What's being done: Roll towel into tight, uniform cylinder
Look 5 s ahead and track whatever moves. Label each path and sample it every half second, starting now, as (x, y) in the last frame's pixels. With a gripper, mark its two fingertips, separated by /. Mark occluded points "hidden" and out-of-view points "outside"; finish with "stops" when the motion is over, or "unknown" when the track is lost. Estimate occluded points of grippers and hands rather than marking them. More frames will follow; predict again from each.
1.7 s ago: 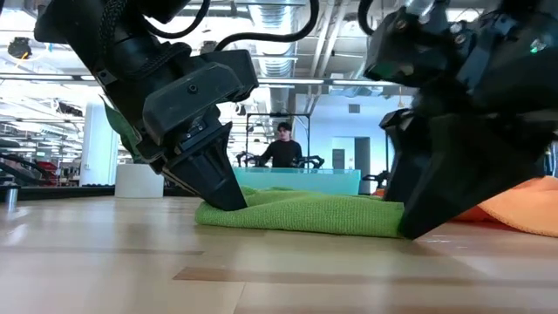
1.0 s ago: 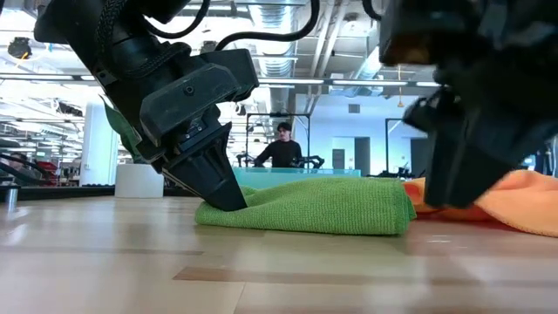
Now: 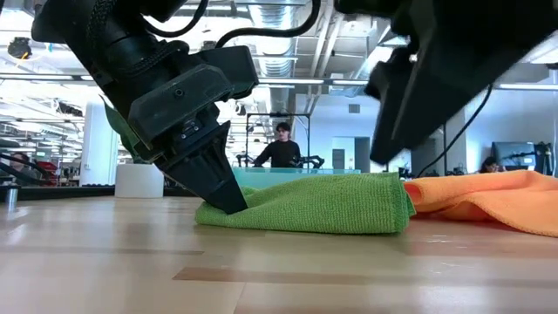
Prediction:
green towel: (308, 205) (307, 206) (303, 209) (295, 209) (286, 205) (286, 205) (287, 205) (292, 206) (280, 204) (224, 196) (230, 196)
left gripper: (237, 212)/(240, 208) (237, 212)/(240, 208) (237, 212)/(240, 208) (222, 195)/(225, 191) (197, 167)/(201, 163) (203, 159)/(207, 154) (201, 204)/(219, 181) (215, 219)/(228, 194) (205, 210)/(215, 193) (114, 176)/(158, 170) (105, 185)/(145, 177)
right gripper: (384, 162)/(374, 160) (390, 188)/(369, 181) (392, 220)/(374, 201) (377, 233)/(370, 211) (351, 229)/(354, 215) (351, 229)/(354, 215) (351, 229)/(354, 215) (351, 229)/(353, 215) (356, 227)/(356, 212) (379, 208)/(366, 192) (390, 161)/(365, 157)

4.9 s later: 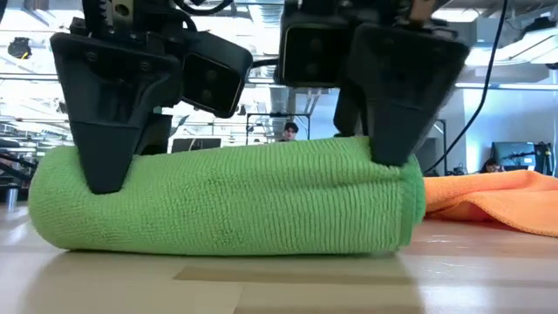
green towel: (228, 198) (237, 188) (245, 179) (245, 179) (233, 196) (221, 212) (225, 213) (239, 196) (238, 192) (239, 193) (243, 201)
left gripper: (106, 191)/(144, 181) (105, 161)/(147, 159) (105, 131)/(151, 136) (106, 129)/(151, 135) (110, 169)/(148, 167) (113, 210)/(145, 200) (94, 208)/(133, 197) (90, 208)/(127, 194) (121, 117)/(139, 104) (143, 83)/(150, 72) (153, 136)/(160, 127)
right gripper: (389, 164)/(364, 159) (397, 151)/(369, 148) (405, 138)/(374, 137) (403, 144)/(376, 142) (386, 176)/(375, 172) (370, 208)/(373, 201) (368, 211)/(371, 202) (372, 215)/(375, 207) (376, 219)/(379, 209) (376, 217)/(382, 210) (368, 207)/(384, 210)

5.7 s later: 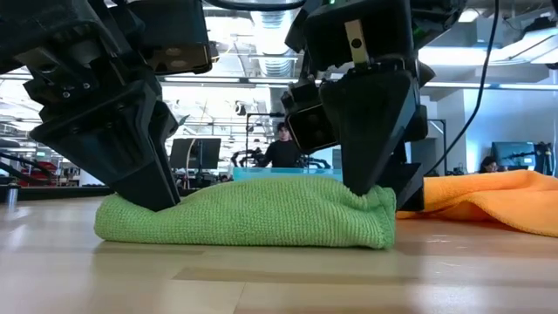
green towel: (249, 213) (251, 210) (252, 206) (253, 203) (253, 203) (253, 203) (253, 206) (252, 213) (252, 214) (250, 212) (242, 204)
left gripper: (166, 209)/(174, 204) (169, 209)/(177, 204) (173, 209)/(180, 204) (176, 208)/(182, 203) (178, 208)/(183, 203) (179, 208)/(185, 203) (182, 207)/(187, 203) (186, 207)/(190, 203) (186, 207)/(190, 203) (165, 196)/(173, 193) (92, 141)/(114, 141)
right gripper: (358, 194)/(385, 209) (339, 170)/(357, 189) (319, 145)/(329, 169) (299, 121)/(301, 149) (300, 128)/(302, 145) (300, 136)/(303, 142) (306, 157)/(310, 155) (317, 198)/(321, 195) (315, 202)/(319, 199) stops

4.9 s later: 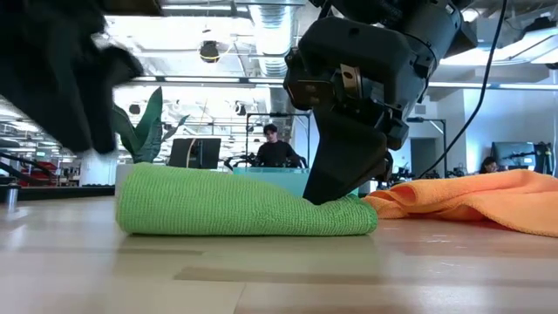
left gripper: (80, 151)/(106, 153) (139, 103)/(143, 95) (181, 119)/(171, 113) (180, 167)/(162, 160) (175, 192)/(146, 187) (174, 205)/(142, 199) (176, 212)/(145, 203) (177, 218)/(148, 207) stops
right gripper: (313, 204)/(317, 200) (313, 204)/(317, 200) (310, 204)/(314, 200) (310, 204)/(314, 200) (309, 204)/(313, 200) (308, 204)/(312, 199) (306, 203)/(311, 199) (305, 202)/(310, 198) (300, 199)/(305, 196) (299, 195)/(304, 193) (357, 148)/(359, 145)

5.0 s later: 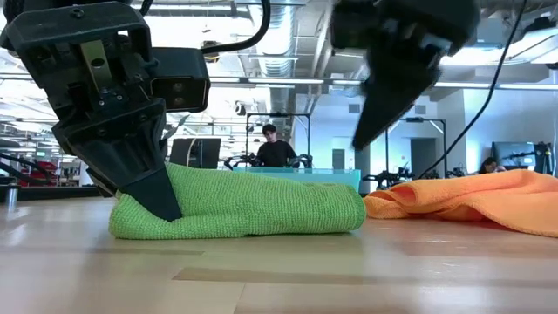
green towel: (236, 203) (236, 203) (235, 203) (235, 203) (248, 199) (263, 195) (279, 190) (288, 156) (287, 125) (285, 114) (291, 125)
orange towel: (484, 201) (484, 201) (484, 201) (484, 201) (483, 200) (482, 200) (481, 200) (474, 197) (470, 203) stops
left gripper: (174, 220)/(146, 208) (172, 220)/(144, 208) (172, 220)/(144, 208) (172, 220)/(144, 208) (186, 214)/(165, 202) (205, 206)/(190, 195) (223, 199)/(216, 188) (247, 161)/(242, 154) (255, 134)/(252, 127) (257, 120)/(256, 114) (268, 135)/(267, 128)
right gripper: (357, 148)/(359, 145) (377, 125)/(376, 132) (342, 119)/(344, 136) (315, 161)/(329, 180) (318, 179)/(332, 191) (326, 187)/(337, 191) (334, 195)/(343, 192) (328, 157)/(335, 154) (315, 116)/(322, 115) (308, 107)/(315, 107) (311, 118)/(317, 117)

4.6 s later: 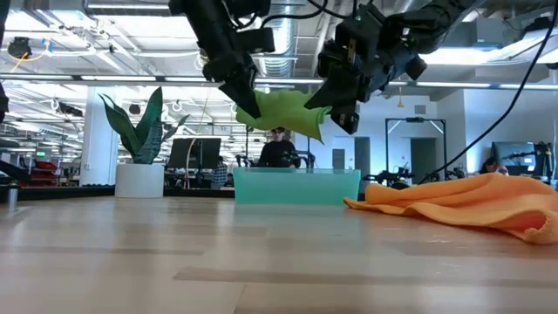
green towel: (285, 113) (293, 128) (295, 156) (295, 174) (298, 179) (301, 182) (304, 186) (307, 187) (308, 187) stops
left gripper: (257, 118)/(257, 112) (271, 139)/(269, 133) (269, 163)/(269, 157) (264, 180)/(265, 174) (264, 175)/(265, 170) (267, 159)/(268, 155) (270, 143)/(271, 139) (275, 157)/(277, 154) (269, 168)/(262, 163) (253, 175)/(249, 170) (248, 178)/(246, 174)
right gripper: (307, 107)/(314, 106) (312, 121)/(317, 120) (318, 154)/(323, 151) (321, 174)/(326, 172) (325, 178)/(333, 175) (331, 182)/(341, 178) (337, 185)/(349, 180) (340, 179)/(346, 174) (343, 141)/(348, 137) (341, 169)/(346, 162) (342, 186)/(345, 177)

